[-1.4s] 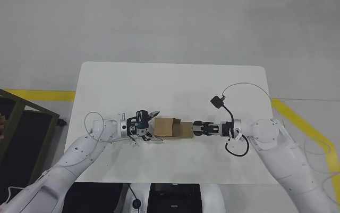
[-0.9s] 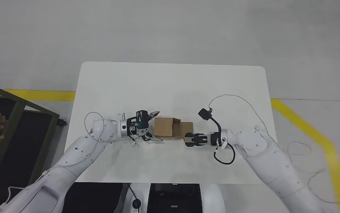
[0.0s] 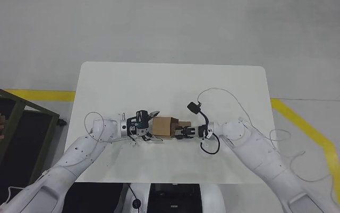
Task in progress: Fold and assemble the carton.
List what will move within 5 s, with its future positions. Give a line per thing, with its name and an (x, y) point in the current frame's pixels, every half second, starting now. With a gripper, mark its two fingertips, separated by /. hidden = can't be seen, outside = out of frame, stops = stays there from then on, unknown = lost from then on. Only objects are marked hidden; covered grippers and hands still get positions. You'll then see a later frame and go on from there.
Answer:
robot's right gripper: (173, 132)/(174, 132) (169, 130)/(169, 130) (168, 128)/(168, 128) (181, 121)/(181, 121) (176, 124)/(176, 124) (172, 126)/(172, 126) (179, 120)/(179, 121) (173, 122)/(173, 122) (168, 127)/(168, 127) (166, 126)/(166, 126) (173, 122)/(173, 122)

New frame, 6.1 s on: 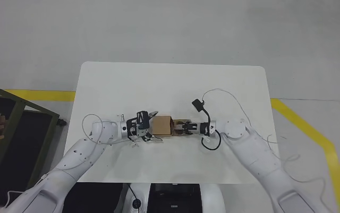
robot's right gripper: (174, 127)/(174, 127) (165, 129)/(165, 129) (162, 129)/(162, 129) (170, 122)/(170, 122) (184, 125)/(185, 125) (181, 127)/(195, 126) (179, 127)/(191, 127) (181, 126)/(190, 126) (181, 128)/(190, 129) (180, 129)/(187, 130) (180, 129)/(181, 130)

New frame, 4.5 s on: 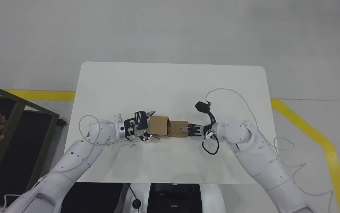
robot's right gripper: (180, 129)/(187, 130) (180, 129)/(181, 130) (175, 130)/(177, 130) (171, 129)/(174, 129) stops

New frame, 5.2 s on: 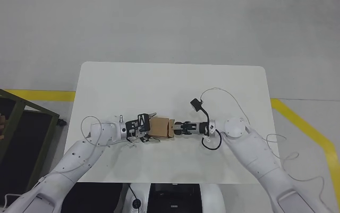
robot's left gripper: (155, 112)/(159, 142) (156, 113)/(159, 143) (156, 113)/(160, 143) (155, 112)/(159, 142) (155, 112)/(159, 142) (155, 112)/(159, 142) (152, 112)/(157, 142) (135, 107)/(142, 139) (115, 102)/(128, 132) (111, 100)/(125, 130) (109, 94)/(126, 124)
robot's right gripper: (172, 127)/(173, 128) (169, 127)/(170, 128) (167, 128)/(168, 128) (171, 126)/(172, 127) (169, 132)/(169, 132) (166, 132)/(166, 132) (174, 124)/(178, 125) (173, 131)/(184, 125) (161, 144)/(172, 117) (160, 147)/(168, 118) (166, 148)/(167, 116)

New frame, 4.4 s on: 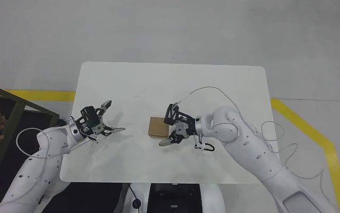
brown cardboard carton: (159, 128) (159, 128) (158, 128) (158, 128) (156, 128) (160, 114) (169, 119) (180, 128) (185, 141) (186, 146) (186, 146)
robot's right gripper: (160, 147)/(168, 118) (167, 145)/(170, 114) (163, 147)/(164, 116) (164, 147)/(163, 116) (161, 140)/(161, 120) (163, 130)/(165, 108) (188, 107)/(195, 81) (216, 100)/(230, 61) (186, 120)/(196, 82) (186, 122)/(202, 93) (206, 111)/(228, 85)

